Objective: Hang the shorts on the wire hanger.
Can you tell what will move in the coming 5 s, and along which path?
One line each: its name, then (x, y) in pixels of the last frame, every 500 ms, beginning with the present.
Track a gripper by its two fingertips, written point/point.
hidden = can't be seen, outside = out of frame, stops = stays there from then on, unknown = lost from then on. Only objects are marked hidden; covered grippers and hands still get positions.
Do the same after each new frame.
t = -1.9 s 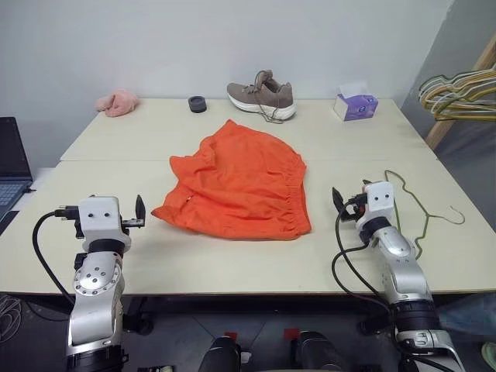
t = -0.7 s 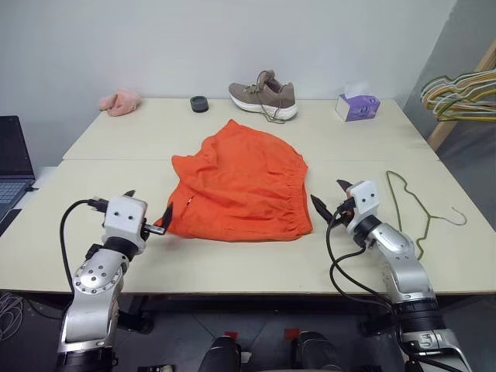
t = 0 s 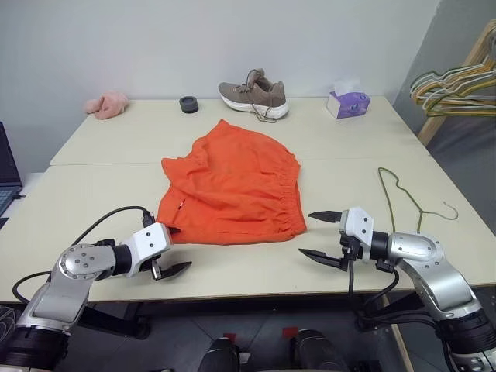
orange shorts: (232, 188) (230, 187) (229, 186) (231, 195) (236, 213) (241, 230) (237, 235) (228, 237) (226, 236) (222, 235) (222, 232)
green wire hanger: (409, 210) (408, 209) (407, 209) (406, 208) (405, 207) (403, 206) (400, 205) (395, 202) (389, 203) (370, 198) (286, 177)
left gripper: (181, 230)/(192, 262) (181, 232)/(188, 252) (180, 234)/(183, 241) (185, 247)/(186, 256) (194, 259)/(197, 283) (204, 271)/(207, 311) (226, 237)/(233, 277) (242, 197)/(253, 234) (236, 181)/(249, 216) (215, 168)/(232, 198) (196, 160)/(215, 183)
right gripper: (298, 249)/(308, 215) (294, 238)/(299, 217) (289, 227)/(291, 219) (296, 232)/(294, 223) (308, 252)/(301, 228) (320, 273)/(308, 234) (338, 232)/(351, 207) (386, 216)/(416, 208) (399, 209)/(418, 206) (390, 196)/(393, 194) (301, 165)/(301, 161)

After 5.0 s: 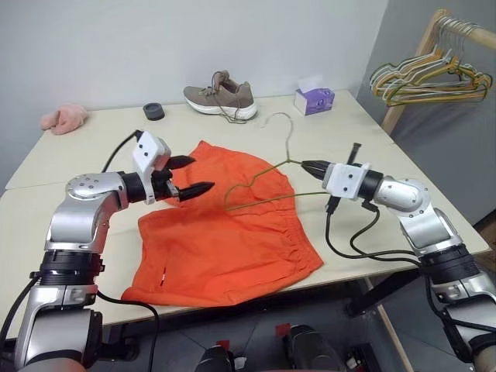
green wire hanger: (286, 177) (262, 189) (265, 187) (262, 183) (260, 184) (257, 186) (259, 203) (265, 212) (268, 217) (305, 210) (342, 202)
left gripper: (196, 160)/(215, 183) (223, 192)/(234, 216) (217, 200)/(229, 223) (219, 212)/(232, 236) (231, 223)/(233, 226) (228, 225)/(230, 228) (214, 233)/(216, 237) (218, 236)/(220, 240) (219, 237)/(221, 242) (210, 245)/(216, 257) (201, 253)/(211, 272)
right gripper: (301, 165)/(301, 161) (277, 168)/(278, 164) (280, 168)/(281, 164) (277, 164)/(279, 161) (275, 165)/(276, 162) (276, 181)/(277, 164) (311, 208)/(315, 180) (308, 231)/(307, 210) (309, 227)/(309, 223) (341, 235)/(341, 231) (372, 243)/(373, 239)

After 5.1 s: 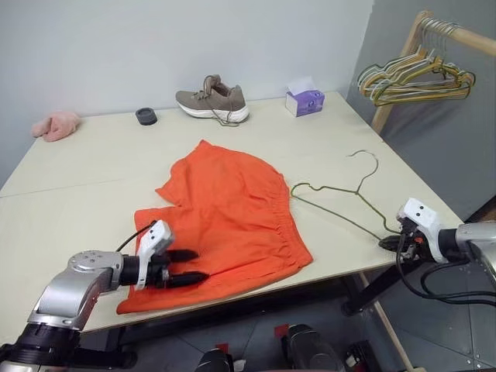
orange shorts: (219, 232) (217, 231) (216, 233) (218, 231) (216, 226) (212, 226) (204, 224) (198, 218) (192, 213) (188, 235) (183, 236)
green wire hanger: (350, 201) (343, 202) (331, 204) (322, 202) (308, 184) (286, 177) (267, 186) (255, 196) (248, 198) (243, 196) (239, 204)
left gripper: (199, 254)/(210, 275) (201, 260)/(212, 283) (201, 260)/(212, 283) (205, 260)/(214, 284) (207, 260)/(216, 284) (202, 227)/(215, 250) (188, 176)/(201, 204) (186, 166)/(195, 199) (191, 177)/(195, 208) (200, 186)/(211, 219) (213, 212)/(215, 215)
right gripper: (378, 245)/(380, 241) (368, 248)/(370, 245) (357, 251)/(359, 248) (336, 253)/(338, 250) (311, 227)/(312, 225) (304, 219)/(305, 216) (299, 218)/(299, 215) (296, 219)/(297, 215) (293, 219)/(294, 215) (288, 218)/(289, 214) (288, 217)/(288, 213)

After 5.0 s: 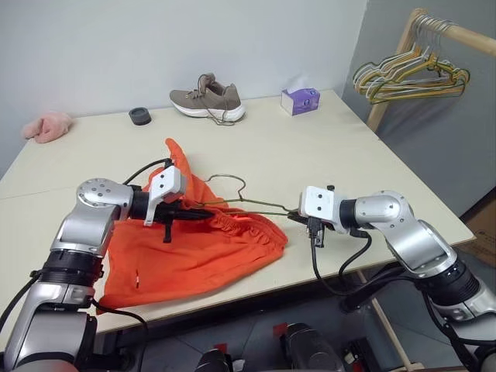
orange shorts: (183, 236) (178, 233) (173, 232) (177, 226) (181, 227) (191, 234) (205, 241) (207, 244) stops
green wire hanger: (239, 204) (235, 199) (224, 181) (222, 173) (223, 175) (224, 186) (222, 199) (223, 194) (220, 206) (219, 211) (218, 216)
left gripper: (213, 212)/(215, 215) (206, 212)/(208, 215) (195, 203)/(197, 206) (195, 199)/(197, 202) (197, 202)/(198, 205) (197, 214)/(198, 217) (193, 226)/(195, 229) (194, 222)/(195, 225) (190, 235)/(191, 238) stops
right gripper: (288, 217)/(288, 213) (298, 224)/(299, 204) (293, 221)/(302, 197) (261, 227)/(279, 209) (255, 222)/(267, 211) (276, 210)/(277, 207) (292, 211)/(295, 206) (295, 214)/(298, 209) (292, 219)/(295, 215) (293, 222)/(296, 218) (295, 226)/(298, 222)

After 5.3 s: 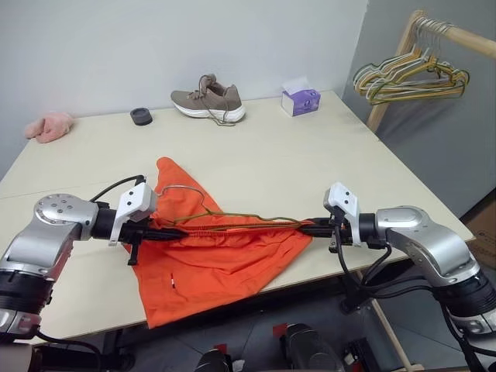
orange shorts: (208, 248) (210, 252) (211, 253) (211, 250) (213, 249) (215, 240) (196, 240) (186, 243) (192, 241) (196, 239) (195, 244)
green wire hanger: (218, 219) (219, 221) (218, 222) (219, 225) (222, 225) (220, 227) (202, 230) (195, 222) (200, 208) (204, 197) (204, 197)
left gripper: (188, 232)/(189, 236) (188, 235)/(190, 238) (187, 236)/(189, 239) (188, 237)/(190, 240) (190, 234)/(192, 237) (188, 238)/(189, 241) (170, 248)/(172, 251) (164, 247)/(166, 250) (172, 238)/(174, 241) (179, 231)/(180, 234) (179, 231)/(180, 234)
right gripper: (296, 229)/(299, 224) (299, 233)/(301, 228) (302, 235)/(303, 227) (304, 240)/(305, 233) (309, 239)/(309, 232) (306, 238)/(306, 232) (303, 241)/(311, 226) (292, 236)/(306, 217) (275, 227)/(288, 211) (259, 222)/(273, 209) (258, 225)/(266, 217)

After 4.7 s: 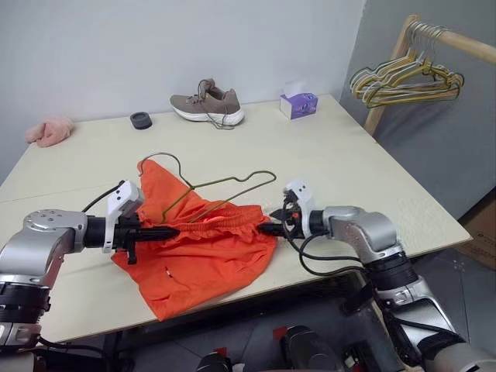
orange shorts: (195, 241) (195, 246) (212, 252) (215, 252) (216, 251) (217, 251) (219, 245) (224, 246) stops
green wire hanger: (205, 197) (204, 197) (202, 199) (200, 204) (198, 207) (196, 212) (208, 210) (217, 215) (220, 219) (221, 223) (222, 225)
left gripper: (179, 230)/(181, 233) (178, 231)/(180, 234) (177, 239)/(180, 242) (172, 241)/(173, 244) (165, 239)/(167, 242) (159, 239)/(160, 242) (174, 230)/(176, 233) (185, 234)/(188, 237) (189, 238)/(191, 241) (190, 241)/(192, 244) (191, 244)/(193, 247)
right gripper: (257, 226)/(269, 215) (259, 225)/(263, 219) (282, 207)/(284, 204) (286, 203)/(289, 200) (288, 199)/(291, 196) (288, 198)/(291, 195) (277, 193)/(277, 186) (285, 218)/(290, 193) (286, 228)/(288, 201) (270, 238)/(268, 210) (264, 240)/(265, 214)

